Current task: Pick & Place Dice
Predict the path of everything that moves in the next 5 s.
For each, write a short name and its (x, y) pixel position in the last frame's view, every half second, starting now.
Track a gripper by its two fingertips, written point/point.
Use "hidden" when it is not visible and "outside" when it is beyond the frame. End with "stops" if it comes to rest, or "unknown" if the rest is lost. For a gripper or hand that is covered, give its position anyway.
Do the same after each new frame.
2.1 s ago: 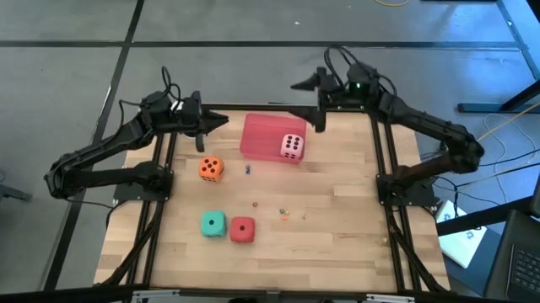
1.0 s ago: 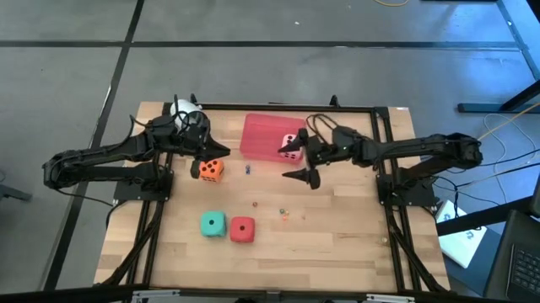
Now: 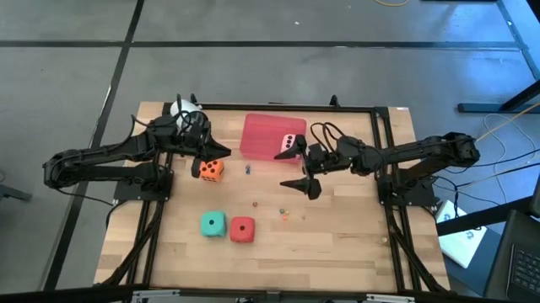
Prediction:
robot's left gripper: (231, 151)/(231, 153) (231, 152)/(231, 154) (231, 156)/(230, 158) (231, 159)/(230, 161) (230, 159)/(230, 161) (226, 174)/(225, 176) (218, 191)/(217, 193) (216, 198)/(215, 199) (214, 205)/(214, 207) (215, 210)/(214, 212) (215, 210)/(215, 211)
robot's right gripper: (280, 183)/(274, 158) (281, 183)/(275, 157) (281, 181)/(275, 153) (281, 181)/(276, 153) (263, 185)/(258, 158) (255, 194)/(252, 171) (252, 209)/(251, 187) (243, 234)/(241, 211) (241, 235)/(242, 212) (243, 247)/(244, 223) (244, 245)/(245, 224)

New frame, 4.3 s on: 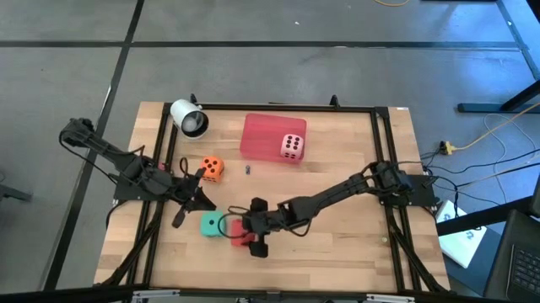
large red die: (243, 232) (244, 235) (244, 238) (245, 241) (247, 222) (260, 182) (271, 142) (274, 120) (275, 125) (274, 129) (273, 133)
robot's left gripper: (215, 210)/(214, 212) (215, 210)/(215, 211) (215, 210)/(215, 211) (215, 210)/(215, 211) (215, 210)/(215, 211) (216, 208)/(216, 209) (218, 203)/(217, 205) (219, 200)/(218, 202) stops
robot's right gripper: (242, 244)/(244, 221) (243, 246)/(245, 223) (244, 242)/(245, 227) (246, 242)/(246, 231) (248, 229)/(248, 217) (265, 181)/(269, 169) (271, 147)/(274, 136) (266, 129)/(269, 119) (267, 133)/(269, 124) (267, 139)/(269, 130) (268, 143)/(270, 135)

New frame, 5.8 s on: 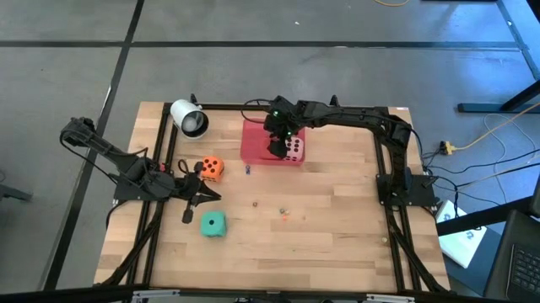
large red die: (272, 139) (271, 141) (270, 142) (270, 142) (270, 142) (270, 142) (270, 142) (270, 142) (269, 143) (268, 153) (265, 159)
large pale pink die: (292, 149) (292, 149) (292, 149) (292, 149) (292, 149) (292, 149) (292, 149) (292, 149) (291, 150) (290, 162) (289, 165)
translucent pink tray: (273, 142) (273, 142) (273, 142) (273, 142) (273, 142) (273, 142) (273, 142) (273, 142) (272, 143) (270, 155) (269, 157)
tiny blue dice: (247, 170) (247, 170) (247, 170) (247, 170) (247, 170) (247, 170) (247, 170) (247, 170) (247, 170) (246, 181) (246, 184)
robot's right gripper: (268, 149)/(270, 137) (268, 153)/(270, 137) (269, 147)/(271, 131) (267, 147)/(269, 130) (268, 145)/(270, 128) (268, 130)/(272, 118) (271, 122)/(272, 121) (273, 126)/(273, 126) (274, 134)/(274, 134) (272, 143)/(272, 143) (271, 136)/(271, 136)

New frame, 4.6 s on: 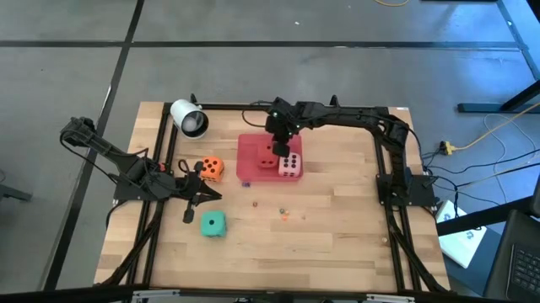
large red die: (267, 155) (264, 160) (261, 166) (261, 166) (261, 166) (261, 166) (261, 166) (261, 166) (261, 163) (263, 156) (264, 150)
large pale pink die: (289, 165) (289, 165) (289, 165) (289, 165) (289, 165) (289, 165) (289, 165) (289, 165) (290, 163) (291, 157) (291, 152)
translucent pink tray: (269, 157) (269, 157) (269, 157) (269, 157) (269, 157) (269, 157) (269, 157) (269, 157) (270, 155) (271, 149) (272, 143)
robot's left gripper: (221, 198)/(221, 199) (221, 197)/(221, 198) (221, 197)/(221, 198) (221, 197)/(221, 198) (222, 191)/(222, 193) (219, 174)/(219, 175) (221, 181)/(221, 182) (248, 189)/(248, 190) (264, 190)/(264, 191) (272, 177)/(272, 178) (276, 158)/(276, 159)
robot's right gripper: (272, 140)/(272, 140) (272, 138)/(272, 138) (267, 153)/(267, 153) (267, 153)/(267, 153) (271, 136)/(271, 136) (279, 120)/(279, 120) (294, 141)/(294, 141) (293, 158)/(293, 158) (293, 166)/(293, 166) (294, 172)/(294, 172) (294, 172)/(294, 172)

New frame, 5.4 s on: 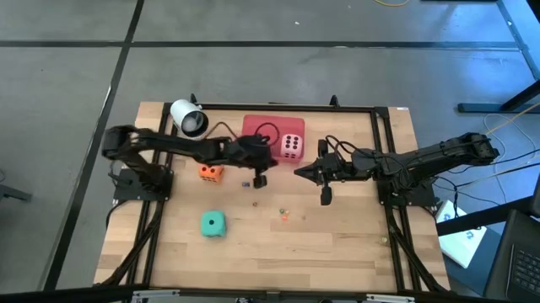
large teal die: (213, 224) (213, 224) (213, 224) (213, 224) (213, 224) (213, 224) (213, 224) (213, 226) (214, 229) (214, 235) (213, 234)
robot's left gripper: (277, 161)/(277, 162) (242, 183)/(243, 186) (241, 182)/(241, 194) (249, 180)/(249, 192) (249, 184)/(247, 201) (252, 191)/(246, 210) (236, 210)/(230, 231) (214, 206)/(215, 229) (215, 213)/(217, 235) (216, 224)/(216, 246) (212, 221)/(212, 244)

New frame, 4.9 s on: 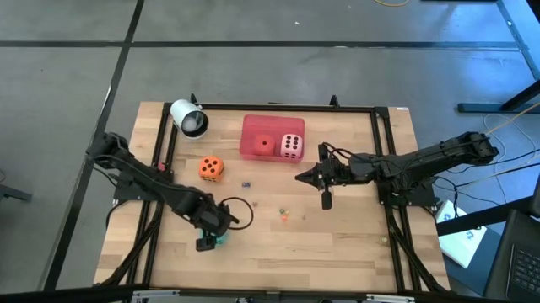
large teal die: (213, 234) (213, 234) (213, 234) (213, 234) (213, 234) (213, 234) (213, 233) (215, 233) (223, 224) (245, 181) (257, 133)
robot's left gripper: (211, 219)/(211, 242) (212, 221)/(213, 244) (214, 220)/(216, 243) (215, 220)/(216, 243) (215, 221)/(216, 243) (215, 221)/(216, 243) (214, 223)/(215, 242) (216, 222)/(217, 241) (221, 212)/(222, 231) (242, 171)/(243, 190) (251, 123)/(257, 140)

